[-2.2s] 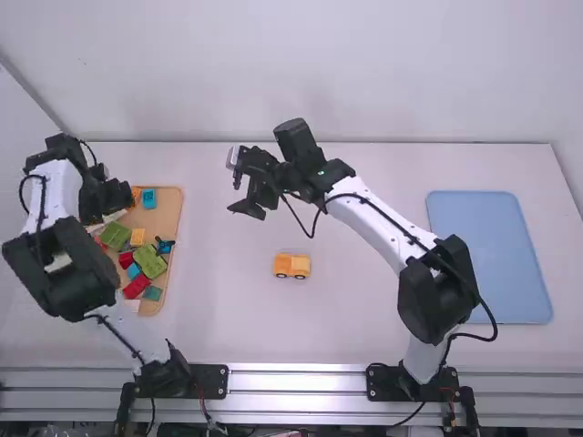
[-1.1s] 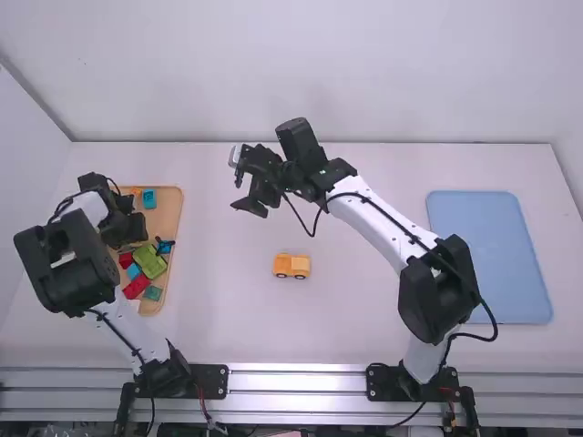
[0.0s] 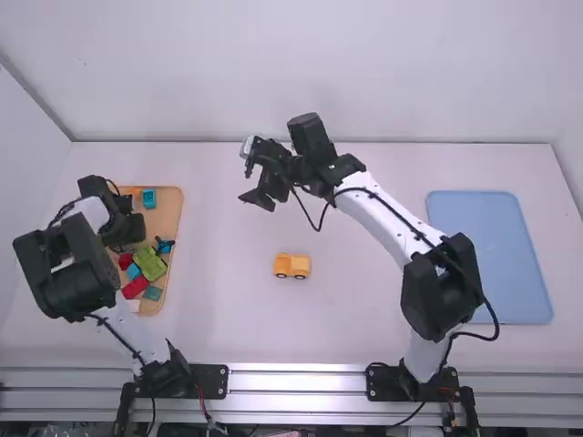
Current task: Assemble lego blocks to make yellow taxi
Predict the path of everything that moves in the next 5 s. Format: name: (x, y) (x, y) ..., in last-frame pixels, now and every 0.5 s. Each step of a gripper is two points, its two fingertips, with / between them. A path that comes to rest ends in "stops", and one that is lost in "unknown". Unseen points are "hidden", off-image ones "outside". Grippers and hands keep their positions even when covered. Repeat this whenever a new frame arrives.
small yellow lego block: hidden (220, 187) (263, 188) (269, 186) (268, 185) (277, 187) (287, 201) (274, 230) (256, 256) (254, 266) (256, 263)
robot's left gripper: (134, 238)/(143, 237) (221, 187)/(228, 194) (270, 186)/(273, 196) (273, 187)/(275, 197) (272, 185)/(275, 195) (267, 179)/(278, 209) (218, 184)/(250, 197) (127, 190)/(174, 180) (100, 228)/(146, 207) (97, 233)/(143, 210) (116, 220)/(166, 210)
robot's right gripper: (241, 196)/(251, 159) (259, 195)/(262, 158) (278, 197)/(273, 169) (270, 196)/(266, 173) (268, 190)/(266, 177) (270, 178)/(270, 168) (290, 208)/(296, 201) (263, 232)/(266, 223) (245, 261)/(245, 252) (247, 268)/(247, 259) (250, 267)/(254, 234)

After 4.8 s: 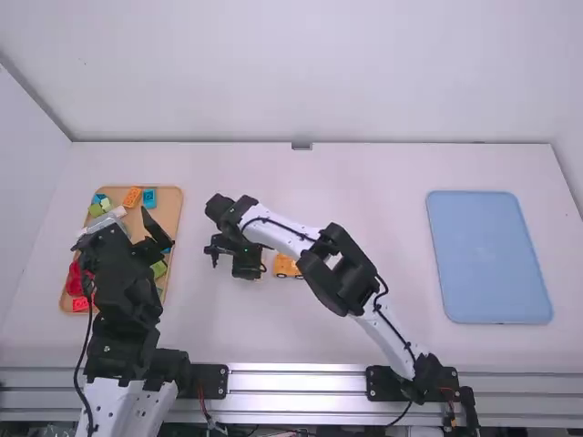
small yellow lego block: (256, 263) (256, 262) (257, 260) (257, 260) (258, 261) (258, 261) (260, 252) (274, 250) (276, 255) (280, 257) (283, 258)
robot's left gripper: (98, 232)/(145, 211) (135, 207)/(183, 207) (221, 211)/(236, 241) (254, 245)/(247, 271) (257, 250)/(253, 268) (258, 259)/(256, 267) (259, 248)/(257, 258) (272, 245)/(271, 255) (274, 253)/(274, 263) (275, 251)/(275, 261) (280, 253)/(280, 263)
robot's right gripper: (249, 276)/(251, 244) (247, 219)/(257, 185) (292, 207)/(319, 177) (315, 226)/(334, 194) (318, 232)/(332, 196) (318, 232)/(332, 196) (317, 249)/(327, 214) (307, 273)/(311, 241) (297, 280)/(298, 246) (296, 277)/(298, 244) (296, 276)/(297, 249)

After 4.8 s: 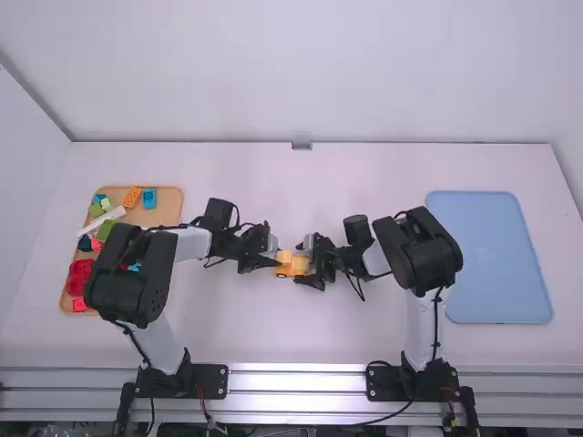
robot's left gripper: (281, 253)/(281, 263) (280, 255)/(280, 265) (281, 256)/(280, 266) (280, 258)/(280, 268) (282, 258)/(282, 268) (283, 256)/(283, 271) (284, 251)/(284, 274) (287, 257)/(287, 257) (288, 261)/(288, 261) (286, 258)/(286, 258) (264, 195)/(273, 220)

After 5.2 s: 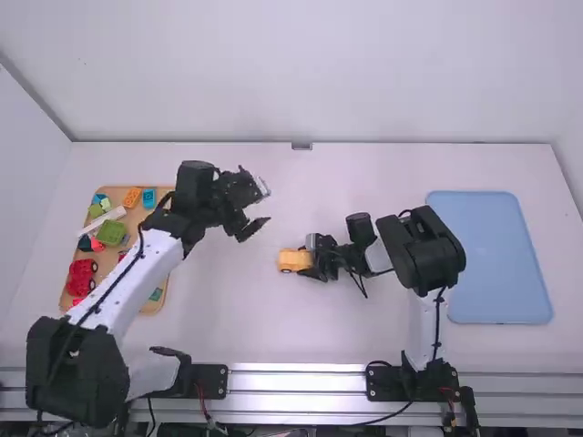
orange lego block: (132, 197) (132, 197) hidden (132, 197) (132, 197) (132, 197) (132, 197) (132, 197) hidden (143, 157) (200, 183)
robot's left gripper: (246, 185)/(267, 218) (207, 173)/(241, 191) (147, 179)/(188, 178) (63, 223)/(104, 194) (61, 216)/(100, 190) (82, 178)/(120, 171) (114, 196)/(137, 198) (121, 200)/(137, 202) (126, 202)/(134, 203) (108, 161)/(118, 163) (217, 195)/(224, 203)
robot's right gripper: (298, 271)/(299, 250) (310, 253)/(318, 217) (276, 205)/(287, 165) (253, 208)/(260, 169) (253, 210)/(259, 170) (253, 211)/(260, 171) (254, 210)/(261, 171) (254, 212)/(261, 173) (254, 212)/(262, 173) (266, 201)/(277, 164) (278, 210)/(281, 173)

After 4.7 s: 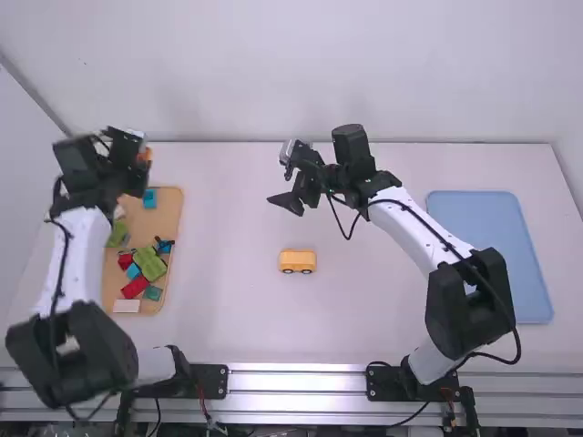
orange lego block: (143, 157) (237, 201) (284, 204) (291, 196) (293, 187) hidden (343, 264) hidden hidden (338, 259) (338, 259)
robot's left gripper: (134, 160)/(145, 163) (248, 207)/(253, 217) (292, 204)/(294, 214) (294, 195)/(295, 206) (292, 184)/(297, 216) (270, 192)/(290, 215) (259, 180)/(282, 203) (257, 181)/(281, 205) (248, 188)/(273, 209) (279, 222)/(279, 258) (289, 232)/(284, 268)
robot's right gripper: (268, 199)/(279, 163) (288, 219)/(285, 183) (288, 216)/(283, 186) (287, 205)/(285, 188) (288, 197)/(287, 187) (311, 193)/(317, 186) (335, 258)/(337, 249) (333, 272)/(333, 247) (326, 243)/(333, 208) (334, 262)/(343, 230) (338, 268)/(343, 248)

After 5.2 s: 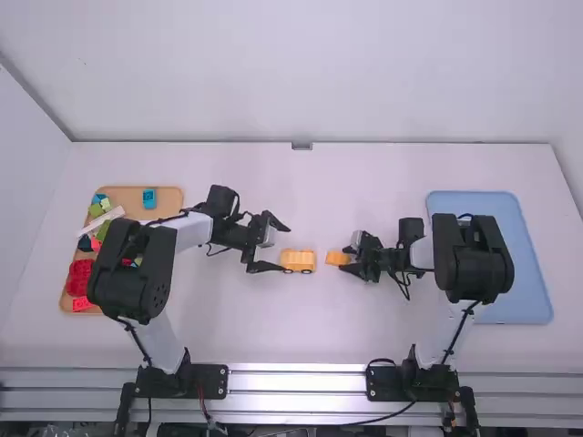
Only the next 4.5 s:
orange lego block: (338, 259) (339, 258) (332, 253) (316, 248) (309, 251) (306, 253) (302, 255) stops
robot's left gripper: (290, 232)/(285, 268) (288, 237)/(284, 273) (290, 237)/(288, 273) (296, 248)/(295, 281) (297, 253)/(297, 270) stops
robot's right gripper: (339, 266)/(342, 250) (335, 265)/(337, 255) (332, 257)/(334, 248) (313, 254)/(313, 243) (310, 256)/(311, 245) (300, 260)/(300, 250) stops

